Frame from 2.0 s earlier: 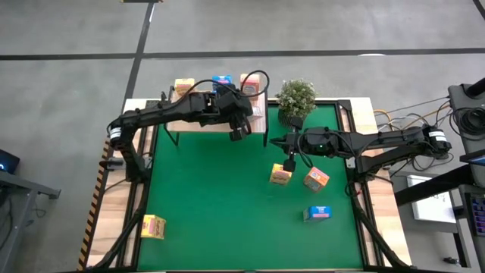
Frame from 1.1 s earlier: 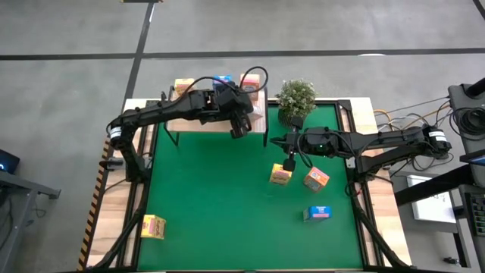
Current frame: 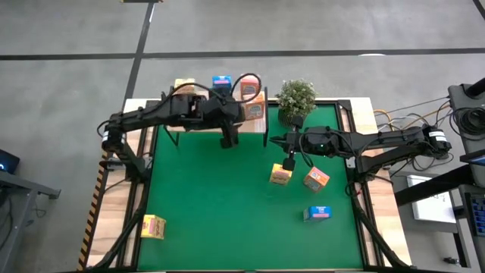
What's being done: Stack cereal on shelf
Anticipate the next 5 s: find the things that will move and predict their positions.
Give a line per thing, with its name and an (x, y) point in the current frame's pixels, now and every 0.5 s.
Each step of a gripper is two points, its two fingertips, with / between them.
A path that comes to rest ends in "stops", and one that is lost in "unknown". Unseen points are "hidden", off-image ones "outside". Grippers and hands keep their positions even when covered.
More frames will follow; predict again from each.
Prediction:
robot's left gripper: (239, 110)/(241, 122) (227, 120)/(230, 132) (205, 126)/(208, 138) (200, 129)/(203, 141) (198, 135)/(201, 146) stops
robot's right gripper: (269, 140)/(269, 139) (269, 136)/(269, 136) (268, 120)/(268, 119) (264, 102)/(264, 102) (268, 97)/(269, 97) (262, 103)/(263, 103) (258, 109)/(258, 109) (257, 119)/(257, 119) (247, 121)/(247, 121) (248, 114)/(248, 114) (248, 112)/(248, 112)

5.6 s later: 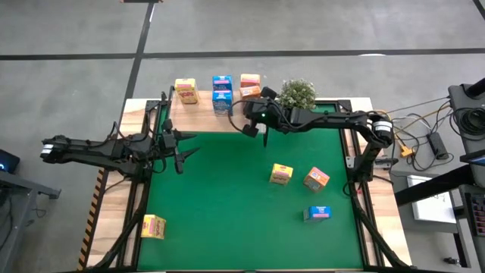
robot's left gripper: (197, 136)/(200, 147) (197, 136)/(200, 147) (197, 136)/(200, 147) (197, 136)/(200, 147) (197, 136)/(200, 147) (197, 136)/(200, 147) (197, 136)/(200, 146) (197, 136)/(200, 146) (197, 136)/(200, 146) (201, 137)/(204, 146) (200, 157)/(204, 163)
robot's right gripper: (245, 106)/(245, 106) (243, 105)/(243, 105) (249, 107)/(249, 107) (264, 93)/(264, 93) (259, 97)/(259, 97) (263, 102)/(263, 102) (255, 104)/(255, 104) (257, 100)/(257, 100) (254, 109)/(254, 109) (243, 127)/(243, 126) (248, 123)/(248, 122)

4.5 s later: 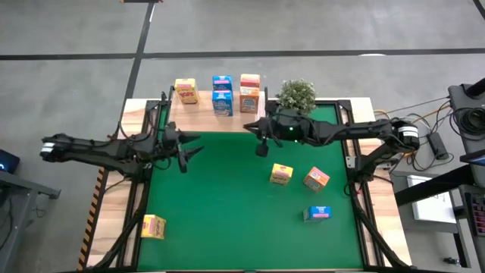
yellow cereal box: (153, 227) (153, 227) (153, 227) (153, 227) hidden (153, 227) (159, 225) (166, 223) (173, 221) hidden hidden
robot's left gripper: (201, 137)/(204, 146) (200, 157)/(204, 163) (179, 204)/(188, 208) (145, 221)/(159, 225) (143, 224)/(157, 228) (142, 225)/(156, 230) (140, 221)/(154, 225) (143, 223)/(153, 226) (159, 217)/(167, 222) (195, 179)/(199, 188) (201, 124)/(201, 134)
robot's right gripper: (243, 127)/(243, 126) (248, 123)/(248, 122) (248, 121)/(249, 121) (248, 128)/(248, 128) (248, 130)/(248, 130) (248, 133)/(248, 132) (248, 137)/(248, 137) (247, 141)/(247, 141) (250, 143)/(250, 143) (255, 149)/(255, 149) (256, 152)/(256, 152)

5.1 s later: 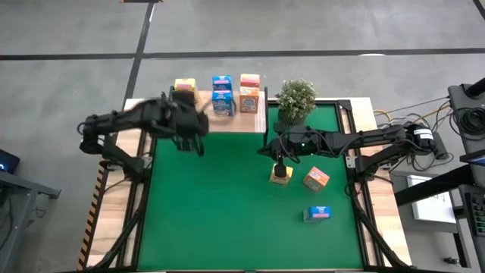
robot's left gripper: (196, 114)/(196, 124) (183, 97)/(183, 106) (189, 95)/(188, 104) (188, 94)/(187, 102) (187, 97)/(186, 105) (188, 95)/(186, 105) (187, 93)/(185, 105) (185, 92)/(184, 103) (188, 92)/(187, 104) (207, 126)/(206, 138) (209, 161)/(208, 173)

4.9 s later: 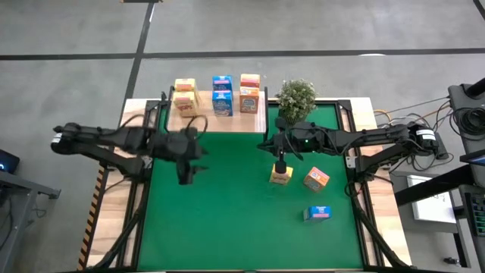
orange cereal box: (316, 180) (316, 180) (316, 180) (316, 180) (316, 180) (316, 180) (312, 177) (302, 164) (279, 151) (261, 134) (253, 123)
robot's left gripper: (210, 154)/(209, 166) (204, 184)/(198, 197) (193, 182)/(187, 195) (195, 176)/(190, 190) (196, 177)/(192, 191) (196, 176)/(191, 191) (196, 176)/(191, 190) (197, 178)/(192, 192) (199, 173)/(196, 187) (199, 173)/(196, 187) (199, 166)/(198, 180)
robot's right gripper: (256, 147)/(256, 147) (261, 149)/(261, 149) (282, 161)/(282, 161) (309, 167)/(311, 164) (312, 180)/(320, 170) (318, 181)/(324, 171) (316, 180)/(320, 173) (309, 166)/(313, 159) (290, 153)/(293, 145) (270, 134)/(273, 125) (259, 118)/(262, 110)

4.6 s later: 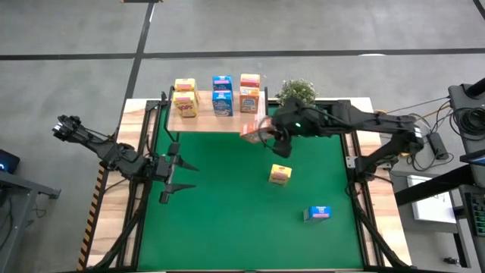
orange cereal box: (258, 130) (252, 122) (247, 114) stops
robot's right gripper: (267, 132)/(270, 124) (258, 117)/(260, 109) (254, 116)/(256, 106) (253, 115)/(255, 103) (251, 113)/(255, 102) (253, 114)/(254, 106) (253, 114)/(253, 106) (252, 114)/(251, 104) (240, 110)/(241, 102) (233, 108)/(233, 108) (236, 110)/(236, 110)

